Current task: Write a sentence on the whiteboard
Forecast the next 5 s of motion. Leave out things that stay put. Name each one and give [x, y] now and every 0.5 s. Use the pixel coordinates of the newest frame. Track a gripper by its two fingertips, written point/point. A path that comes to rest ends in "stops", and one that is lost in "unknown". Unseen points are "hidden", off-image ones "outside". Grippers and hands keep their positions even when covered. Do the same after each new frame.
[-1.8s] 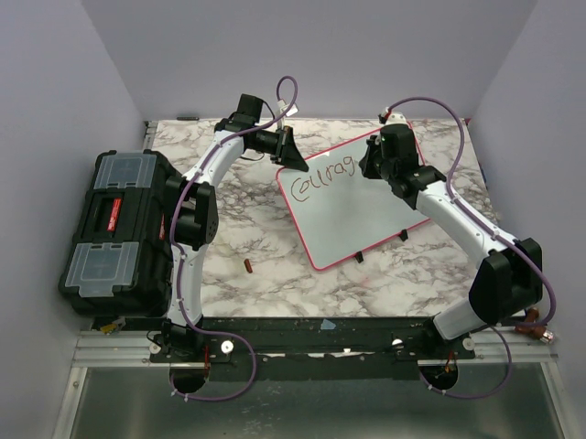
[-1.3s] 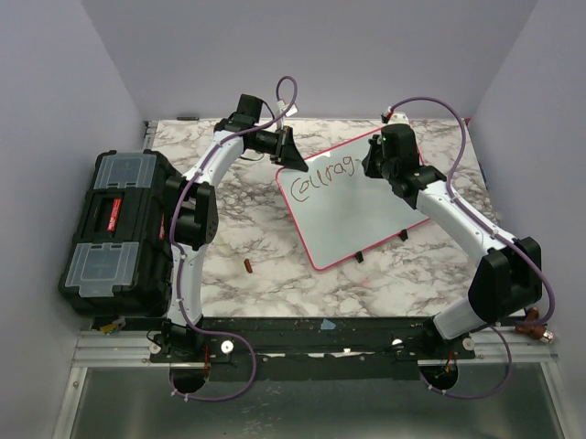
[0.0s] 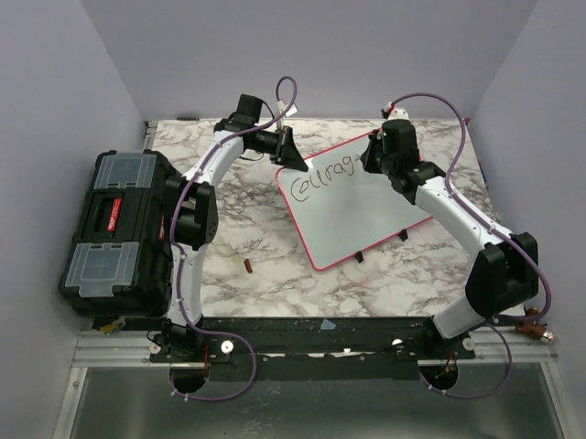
red marker: [365, 159] [364, 162] [364, 166] [365, 168] [375, 164] [390, 157] [393, 166] [387, 176] [352, 201] [317, 226] [313, 232]
robot's right gripper: [363, 157]/[365, 157] [360, 159]/[361, 159] [360, 164]/[362, 164] [364, 167]/[365, 167] [374, 167]/[376, 167] [398, 138]/[400, 139] [393, 157]/[395, 157] [391, 163]/[393, 164] [342, 192]/[344, 192] [312, 224]/[314, 224] [311, 231]/[313, 230]

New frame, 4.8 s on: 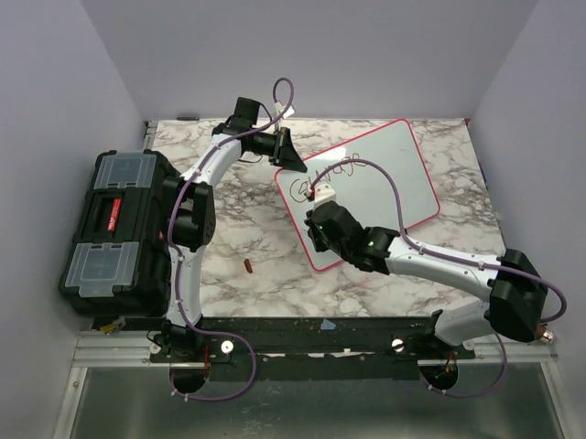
red marker: [313, 231] [313, 232] [317, 231] [318, 227] [315, 225] [313, 227] [316, 235] [319, 242] [322, 245] [325, 238] [328, 230]
robot's right gripper: [310, 231]/[312, 230] [312, 231]/[314, 231] [317, 228]/[319, 227] [320, 226]/[322, 225] [313, 222]/[314, 222] [311, 223]/[313, 222] [315, 231]/[317, 230] [318, 241]/[320, 241] [321, 243]/[323, 242] [325, 233]/[327, 232] [328, 224]/[330, 224]

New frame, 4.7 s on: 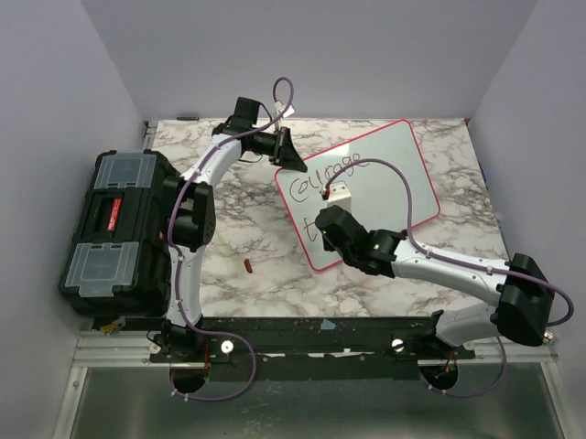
red marker: [327, 233] [329, 228] [326, 225] [324, 228] [326, 233] [330, 234] [328, 227] [324, 222] [323, 219] [331, 212] [348, 209]
robot's right gripper: [325, 228]/[327, 228] [329, 222]/[331, 221] [327, 221]/[329, 220] [322, 225]/[324, 224] [324, 231]/[326, 231] [332, 232]/[333, 231] [330, 223]/[332, 223] [326, 220]/[328, 220] [323, 221]/[325, 221] [322, 207]/[324, 206] [345, 207]/[347, 207]

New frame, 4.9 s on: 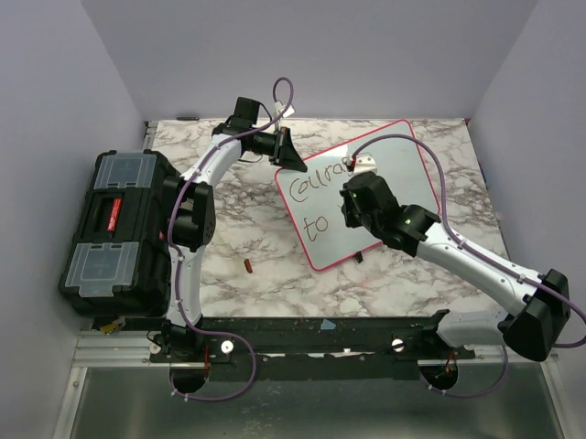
red marker: [348, 209] [346, 206] [342, 201] [340, 199] [342, 206] [347, 219] [349, 224] [348, 222] [345, 212] [347, 208] [354, 214]
robot's right gripper: [344, 208]/[346, 207] [348, 201]/[350, 201] [341, 199]/[342, 199] [339, 197]/[341, 197] [342, 203]/[344, 203] [346, 217]/[348, 217] [347, 224]/[349, 224] [347, 220]/[349, 220] [343, 209]/[345, 209] [347, 205]/[349, 204] [355, 213]/[357, 213]

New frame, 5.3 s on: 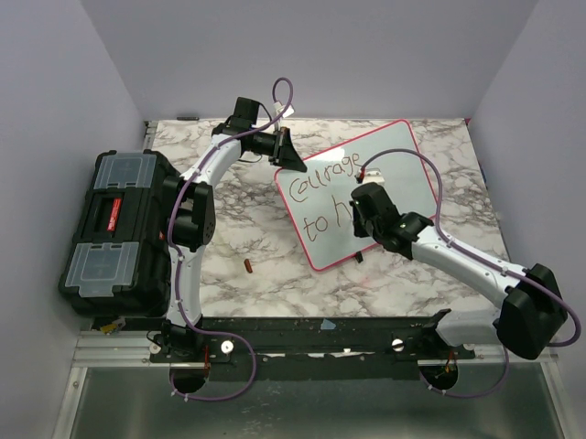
red marker: [356, 220] [354, 223] [351, 226] [348, 226] [354, 218] [359, 211] [360, 208] [360, 208] [362, 206] stops
robot's right gripper: [357, 221]/[359, 220] [352, 225]/[354, 225] [349, 228]/[351, 227] [345, 225]/[347, 225] [353, 217]/[355, 217] [361, 207]/[363, 207] [360, 205]/[362, 205] [360, 206]/[362, 206] [363, 204]/[364, 204] [362, 200]/[364, 200] [357, 198]/[359, 198]

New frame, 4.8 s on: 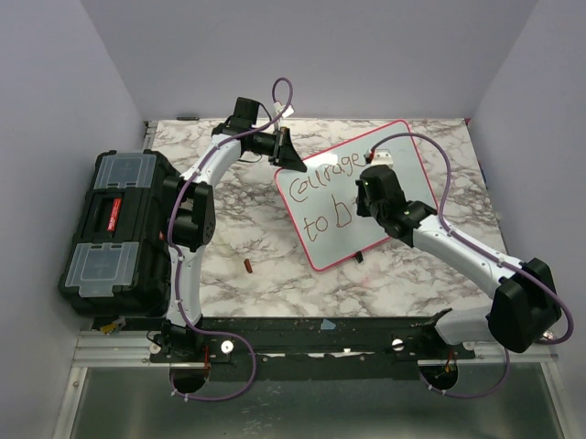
red marker: [360, 201] [358, 207] [363, 211] [367, 216] [369, 210] [371, 200] [378, 196] [377, 196] [378, 197] [380, 201] [380, 192]
robot's right gripper: [359, 199]/[361, 199] [357, 204]/[358, 204] [360, 214]/[362, 213] [367, 216]/[369, 216] [369, 211]/[371, 211] [373, 198]/[375, 198] [380, 194]/[382, 194] [377, 194]/[379, 194] [377, 195]/[379, 196] [380, 200]/[382, 200] [381, 190]/[383, 190]

